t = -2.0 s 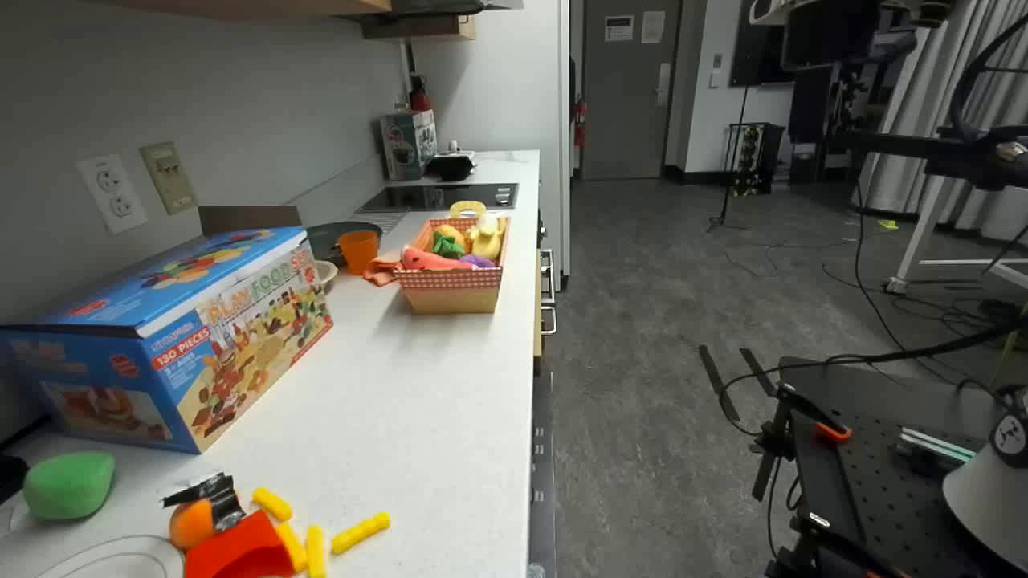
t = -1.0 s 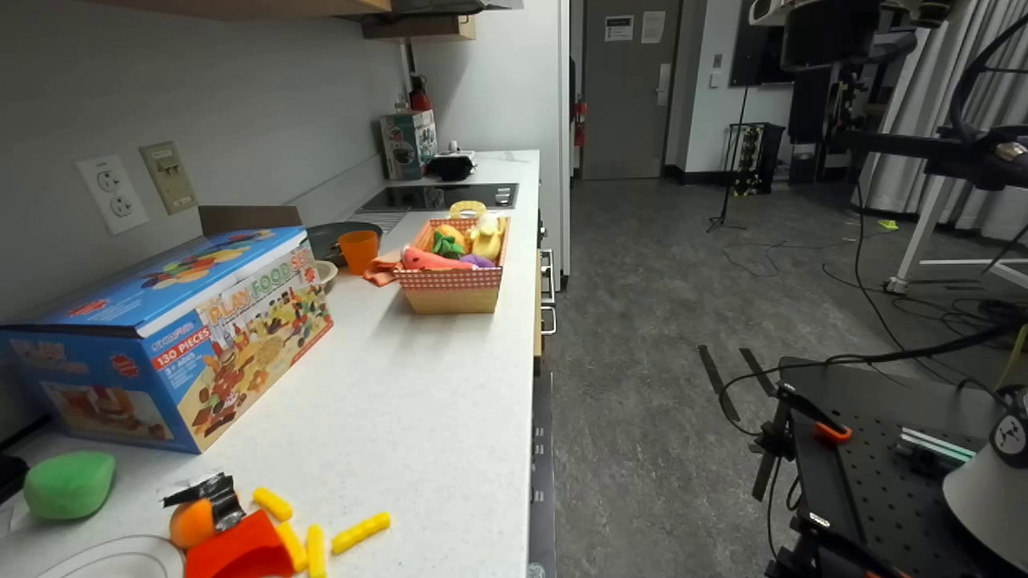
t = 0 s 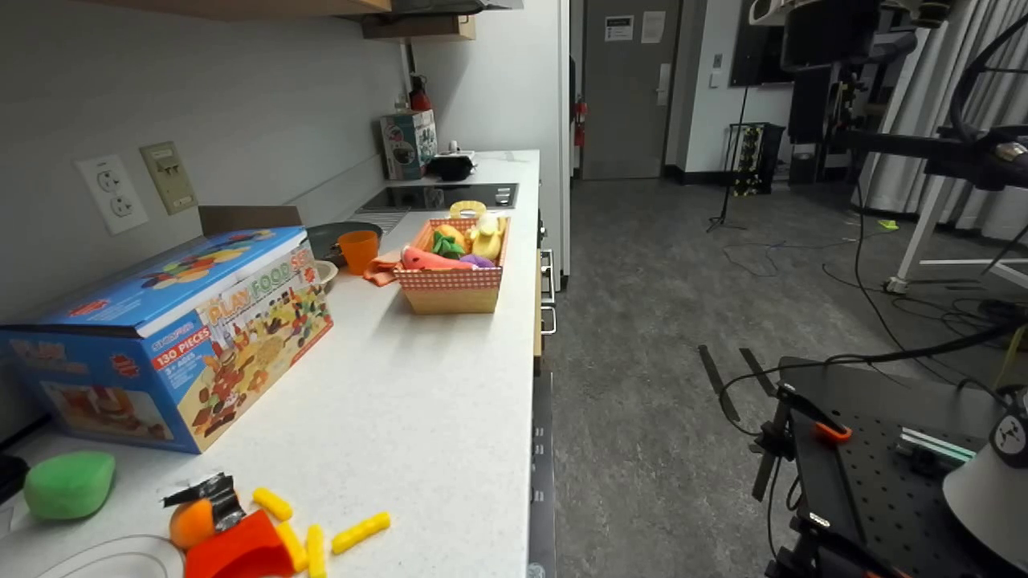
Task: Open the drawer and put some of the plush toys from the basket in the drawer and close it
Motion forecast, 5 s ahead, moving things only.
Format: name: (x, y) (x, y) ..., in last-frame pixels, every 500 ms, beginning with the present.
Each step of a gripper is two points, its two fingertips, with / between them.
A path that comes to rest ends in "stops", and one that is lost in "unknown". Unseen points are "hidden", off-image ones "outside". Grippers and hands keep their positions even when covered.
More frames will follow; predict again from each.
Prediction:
gripper: (811, 177)/(801, 183) (811, 177)/(801, 183) (811, 178)/(800, 184) (816, 181)/(795, 186) (816, 182)/(795, 187) (762, 166)/(735, 170) (710, 200)/(676, 207) (709, 210)/(674, 218) (657, 221)/(621, 225) (618, 247)/(581, 249) (623, 259)/(586, 259)

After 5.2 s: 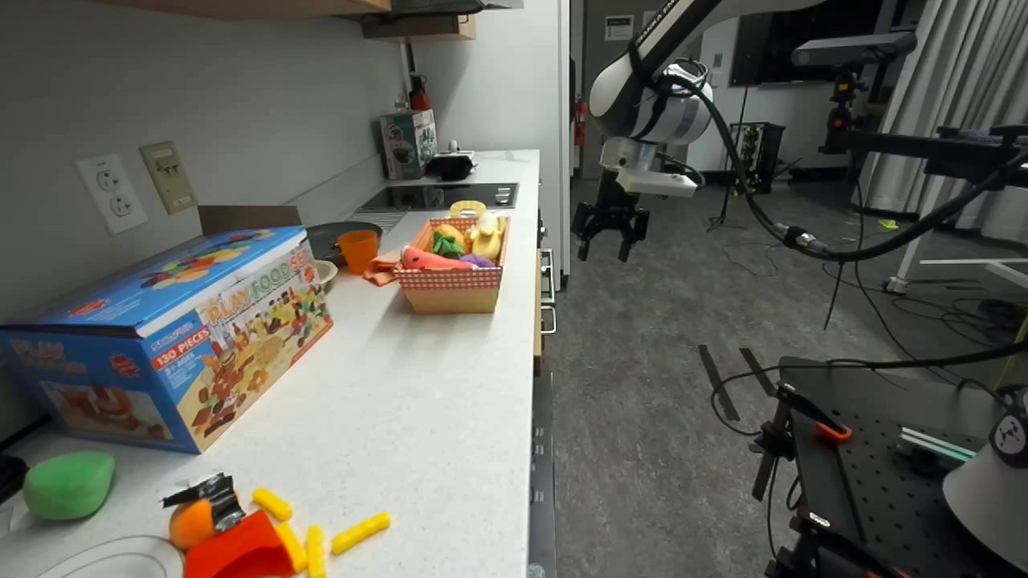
white drawer with wooden front: (540, 313) (540, 313) (540, 313) (540, 313) (540, 313) (540, 313) (540, 313) (540, 313) (540, 313) (546, 315) (565, 327)
gripper: (621, 259)/(584, 259) (624, 263)/(587, 263) (634, 282)/(598, 284) (611, 295)/(577, 297) (592, 303)/(559, 304) (590, 311)/(558, 311) (587, 318)/(554, 316) (586, 322)/(554, 318) (587, 319)/(553, 314) (596, 319)/(561, 314) (629, 319)/(592, 313)

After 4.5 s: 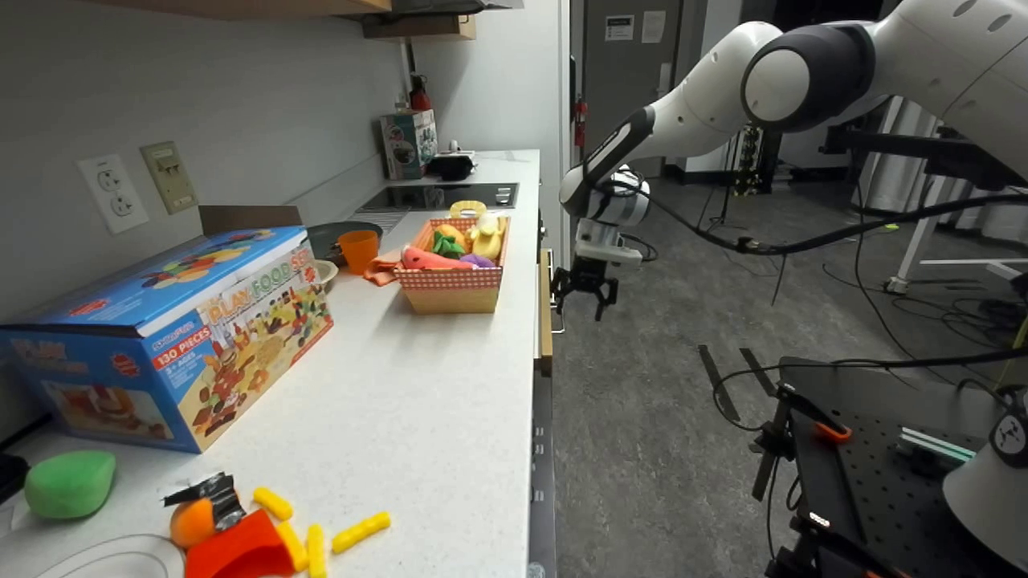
white drawer with wooden front: (546, 315) (567, 328) (590, 332) (598, 332) (594, 332) (588, 332) stops
gripper: (598, 319)/(562, 314) (632, 319)/(595, 313) (677, 319)/(639, 313) (689, 319)/(651, 312) (686, 317)/(649, 312) (670, 318)/(634, 312) (669, 317)/(633, 311) (664, 304)/(632, 303) (660, 297)/(631, 300) (660, 296)/(631, 300) (653, 289)/(629, 298)

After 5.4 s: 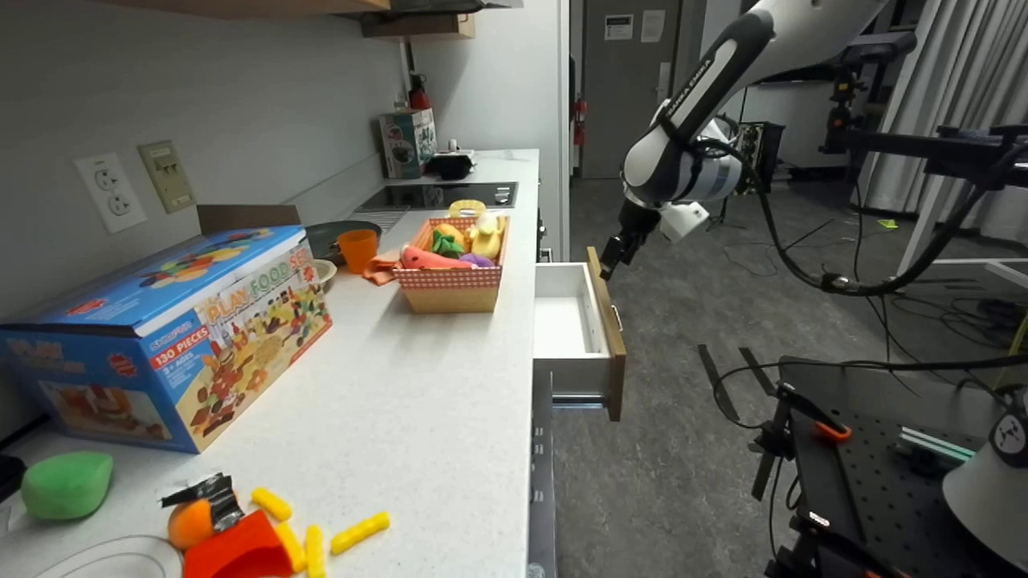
white drawer with wooden front: (577, 332) (577, 332) (577, 332) (578, 332) (580, 332) (600, 332) (621, 332) (635, 332) stops
gripper: (624, 263)/(606, 278) (587, 236)/(572, 256) (584, 276)/(573, 301) (575, 291)/(563, 317) (593, 274)/(579, 303) (619, 274)/(605, 305) (657, 266)/(644, 297) (675, 258)/(662, 290) (667, 250)/(654, 282) (607, 243)/(593, 276) (601, 226)/(588, 257)

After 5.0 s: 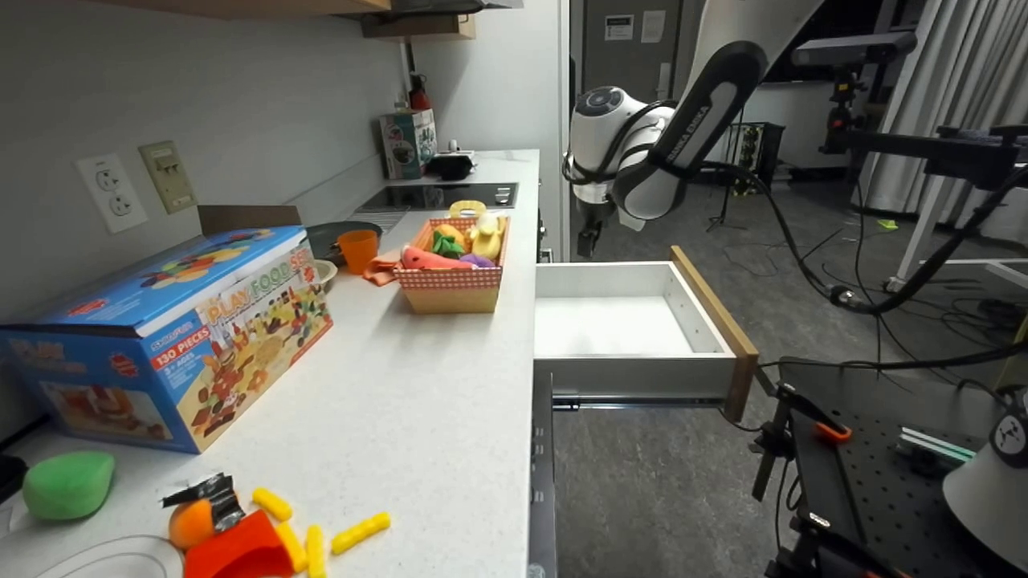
gripper: (601, 226)/(588, 257) (604, 224)/(592, 254) (583, 191)/(570, 222) (531, 161)/(518, 193) (486, 174)/(473, 205) (484, 171)/(470, 201) (471, 200)/(455, 226) (468, 209)/(449, 231) (462, 230)/(444, 251) (452, 213)/(433, 234) (451, 237)/(433, 258)

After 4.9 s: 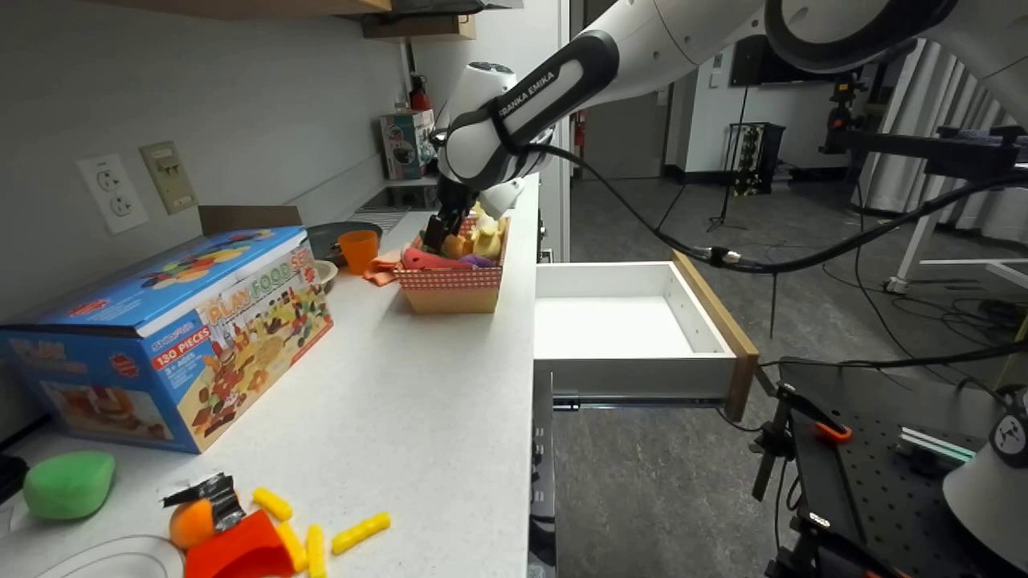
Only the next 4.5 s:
plush pineapple: (447, 244) (443, 244) (440, 239) (462, 191) (505, 198) (554, 220) (602, 241) (584, 320) stops
gripper: (451, 236)/(433, 257) (445, 243)/(435, 254) (439, 235)/(435, 239) (452, 175)/(449, 178) (532, 210)/(529, 214) (573, 226)/(571, 229) (598, 230)/(594, 234) (611, 212)/(595, 231) (582, 196)/(560, 220) (529, 198)/(508, 221)

